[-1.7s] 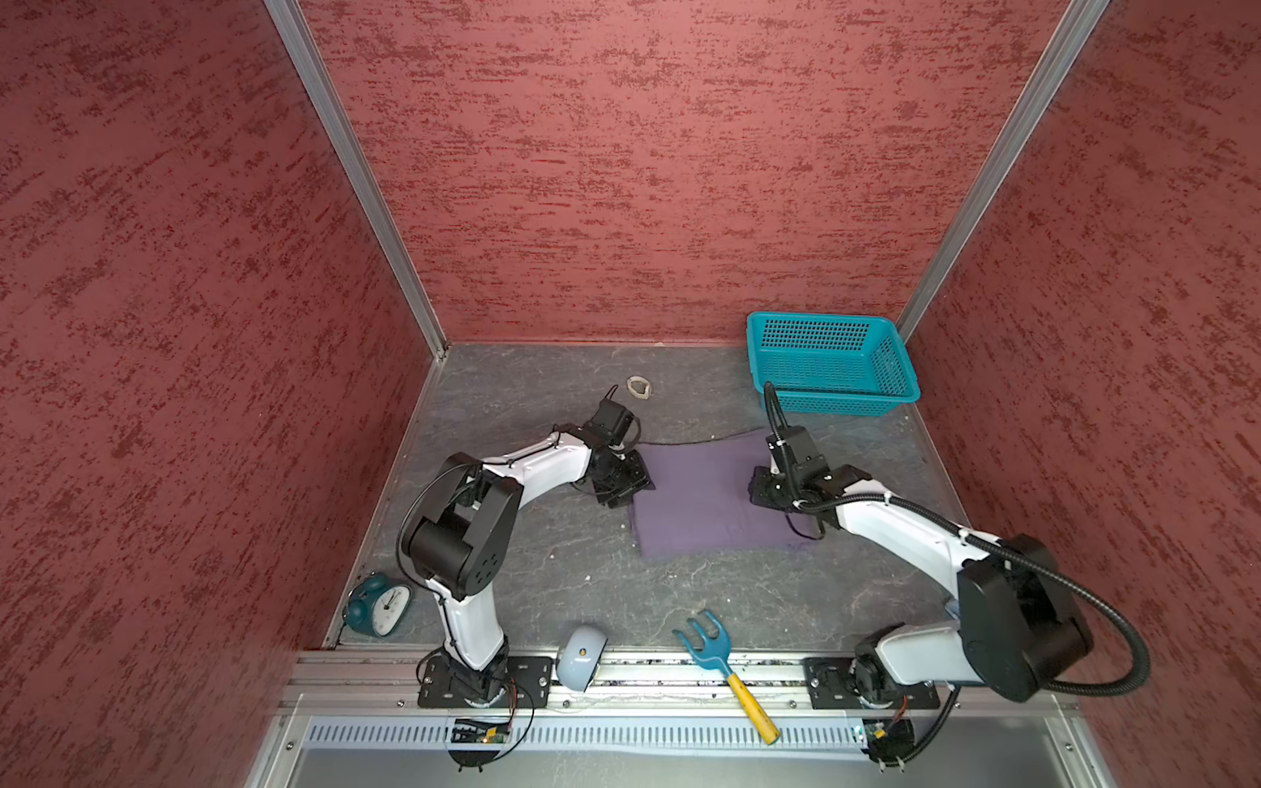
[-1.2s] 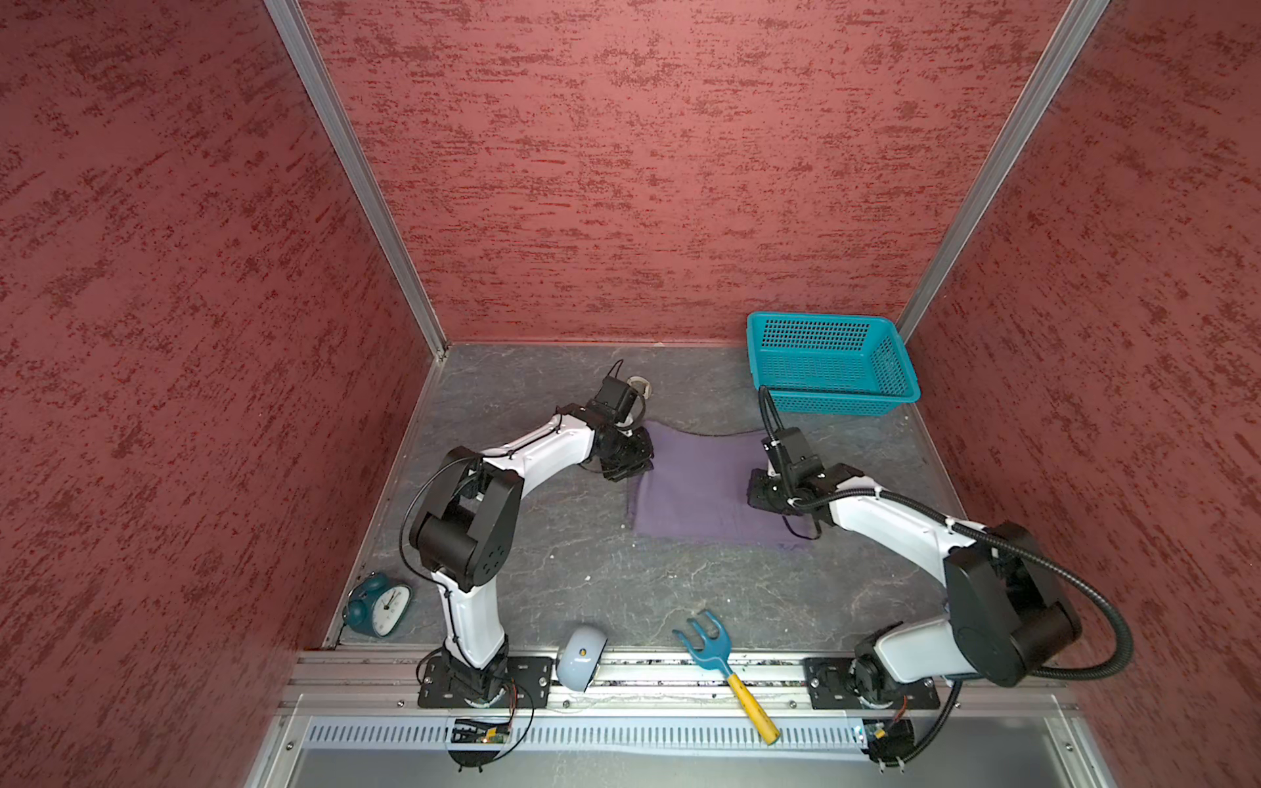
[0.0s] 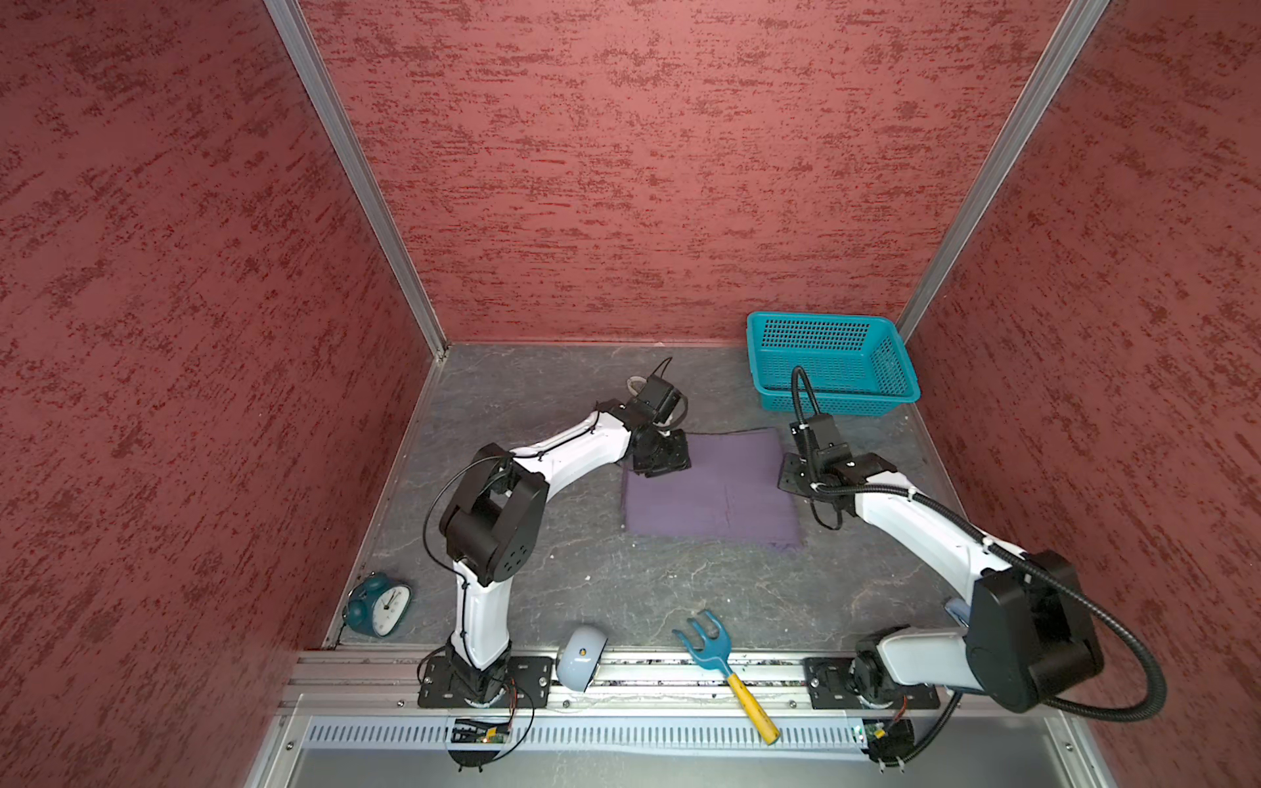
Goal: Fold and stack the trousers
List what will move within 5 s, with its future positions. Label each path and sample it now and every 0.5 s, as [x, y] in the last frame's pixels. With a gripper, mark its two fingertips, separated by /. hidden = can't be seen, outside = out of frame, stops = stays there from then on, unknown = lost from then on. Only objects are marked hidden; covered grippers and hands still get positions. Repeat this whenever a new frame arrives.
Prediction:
folded purple trousers: [709, 487] [671, 485] [643, 485] [634, 485] [630, 483] [602, 476] [582, 471] [575, 470] [561, 459] [542, 446] [535, 443]
robot's left gripper: [671, 468]/[690, 464] [623, 488]/[638, 480] [566, 485]/[582, 475] [640, 464]/[671, 462] [650, 505]/[674, 502] [602, 492]/[622, 485] [552, 482]/[572, 472] [608, 483]/[630, 481] [614, 499]/[635, 495] [581, 469]/[601, 462] [563, 466]/[586, 457]
robot's right gripper: [785, 475]/[802, 479] [752, 510]/[765, 512] [699, 493]/[710, 494] [752, 418]/[783, 424] [782, 443]/[816, 454] [784, 439]/[819, 450] [779, 436]/[814, 447] [770, 441]/[805, 451] stops

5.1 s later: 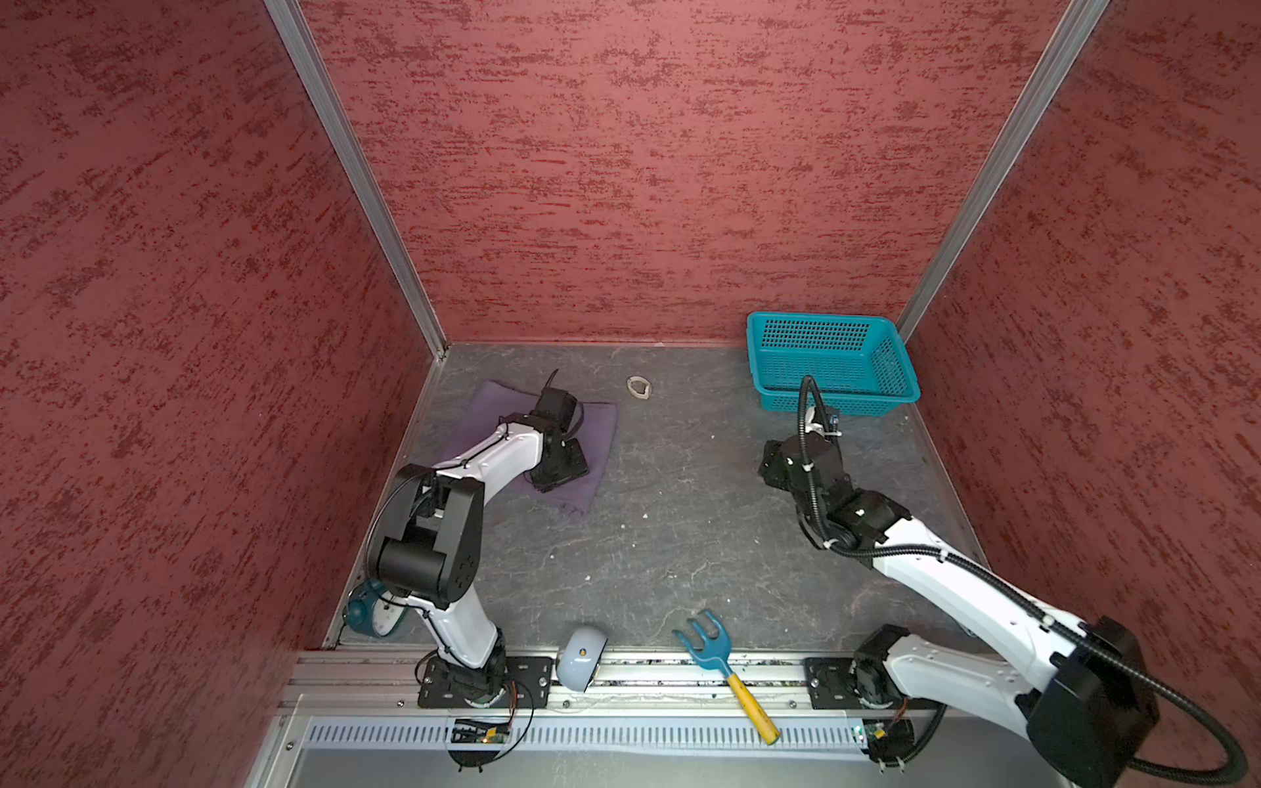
folded purple trousers: [534, 443] [532, 441] [528, 424] [527, 416] [525, 409] [524, 402] [522, 392] [516, 388] [514, 384] stops
robot's left gripper: [557, 482]/[580, 472] [546, 469]/[567, 457] [548, 444]/[567, 433] [544, 453]/[569, 438] [524, 465]/[548, 448] [521, 438]/[542, 420] [506, 427]/[525, 408] [540, 452]/[562, 434] [559, 442]/[581, 427] [566, 424]/[585, 410] [569, 427]/[591, 411]

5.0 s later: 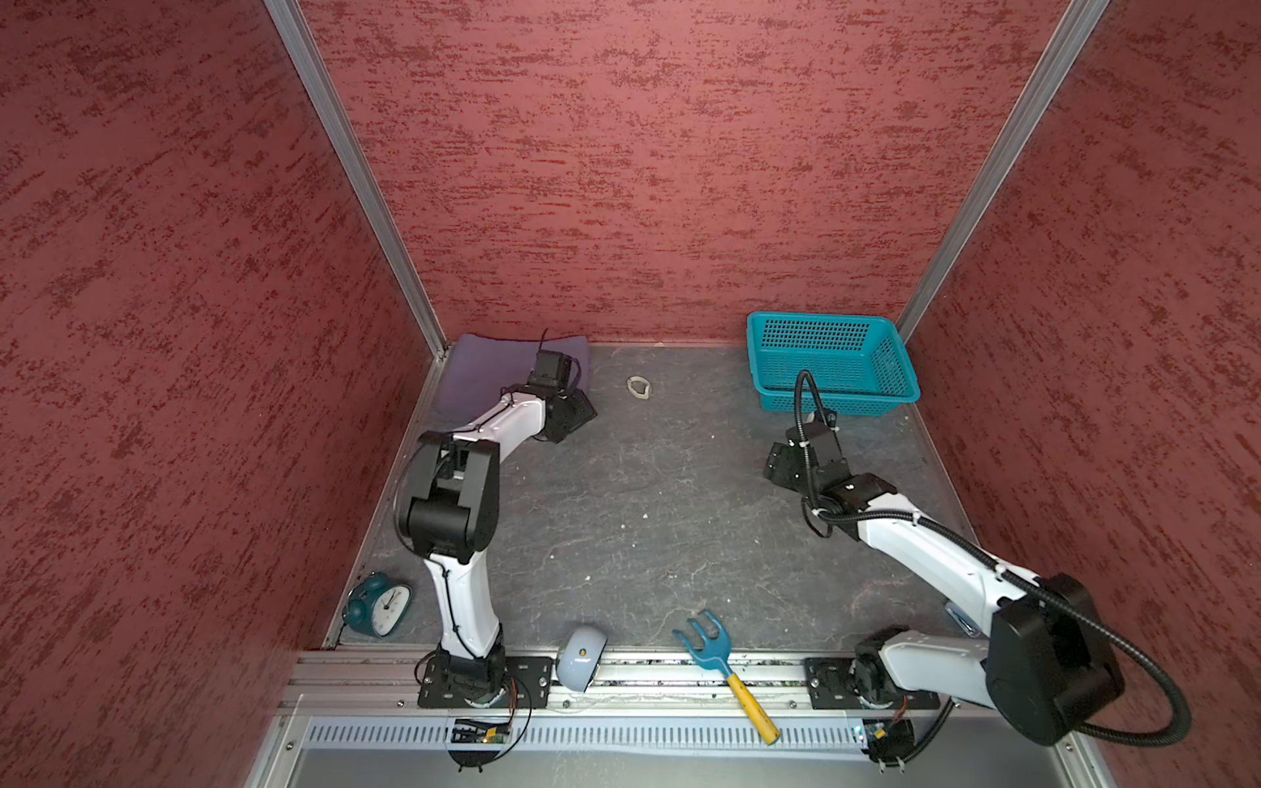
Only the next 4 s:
robot's left gripper: [569, 427]/[591, 411] [486, 389]/[527, 358] [442, 452]/[485, 421] [446, 468]/[494, 445] [451, 470]/[498, 450] [465, 441]/[508, 427] [488, 451]/[532, 445] [496, 437]/[541, 435] [495, 438]/[539, 435]
robot's right gripper: [772, 454]/[809, 467] [799, 412]/[850, 428] [868, 404]/[928, 426] [850, 461]/[905, 478] [851, 471]/[904, 491] [848, 450]/[897, 469] [830, 454]/[877, 466] [820, 436]/[866, 441] [819, 437]/[865, 441]

